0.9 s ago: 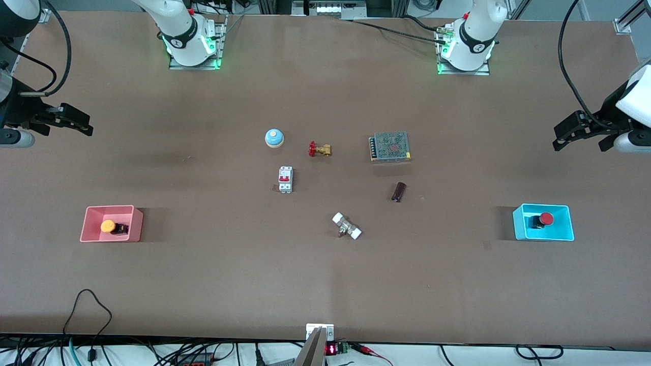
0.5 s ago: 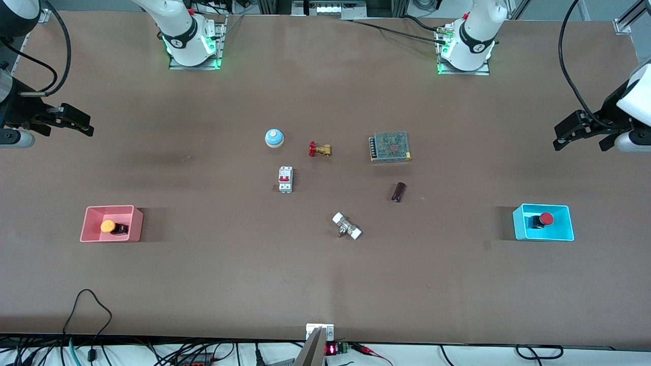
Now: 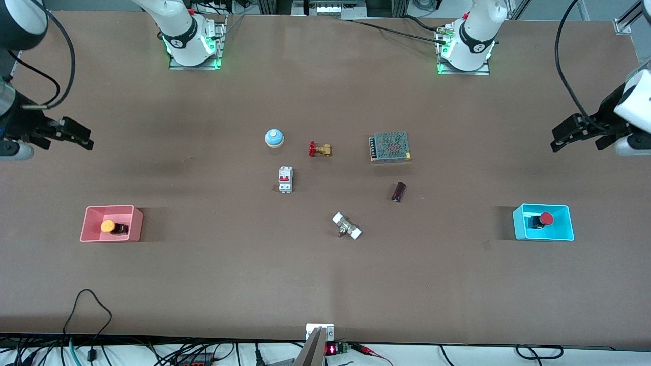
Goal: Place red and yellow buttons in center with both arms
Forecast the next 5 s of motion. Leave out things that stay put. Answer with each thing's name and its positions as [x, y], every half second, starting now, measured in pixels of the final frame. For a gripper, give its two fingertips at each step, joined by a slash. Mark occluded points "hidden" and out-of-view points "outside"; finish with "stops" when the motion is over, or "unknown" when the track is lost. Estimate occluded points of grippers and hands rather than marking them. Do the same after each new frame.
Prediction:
yellow push button: [113, 227] [113, 227] [113, 227] [113, 227] [113, 227] [113, 227] [113, 227] [113, 227] [113, 227] [110, 225] [97, 222]
red push button: [543, 220] [543, 220] [543, 220] [543, 220] [543, 220] [543, 220] [547, 221] [553, 221] [540, 215] [489, 212] [446, 208]
robot's left gripper: [554, 148]/[595, 147] [557, 169]/[595, 167] [559, 194]/[595, 194] [553, 209]/[586, 210] [534, 216]/[563, 217] [534, 217]/[556, 217] [538, 217]/[551, 218] [551, 219]/[565, 219] [535, 211]/[549, 211] [481, 208]/[495, 206] [440, 207]/[452, 205]
robot's right gripper: [49, 146]/[89, 147] [63, 177]/[100, 178] [72, 202]/[104, 206] [85, 217]/[114, 218] [90, 226]/[119, 226] [95, 228]/[124, 228] [97, 227]/[125, 226] [98, 226]/[126, 226] [103, 227]/[123, 227] [108, 228]/[120, 228] [90, 222]/[103, 222]

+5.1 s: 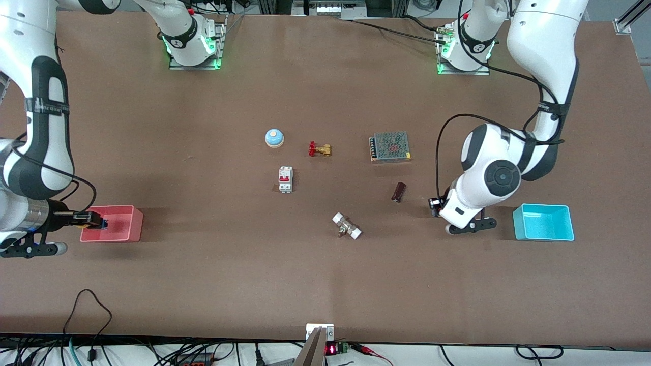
yellow push button: [95, 222] [160, 217] [215, 211] [235, 209] stops
robot's left gripper: [435, 206]/[447, 204] [426, 203]/[438, 201] [425, 208]/[449, 203] [461, 208]/[491, 203] [498, 193]/[533, 190] [519, 170]/[558, 169] [538, 152]/[579, 152] [552, 145]/[595, 146] [561, 133]/[606, 135] [560, 136]/[605, 137] unknown
robot's right gripper: [87, 222]/[101, 221] [156, 219]/[169, 218] [209, 210]/[221, 210] [227, 209]/[239, 209] [225, 210]/[243, 210] [204, 206]/[233, 208] [151, 193]/[182, 198] [80, 172]/[116, 178] [28, 156]/[68, 156] [41, 149]/[79, 150] unknown

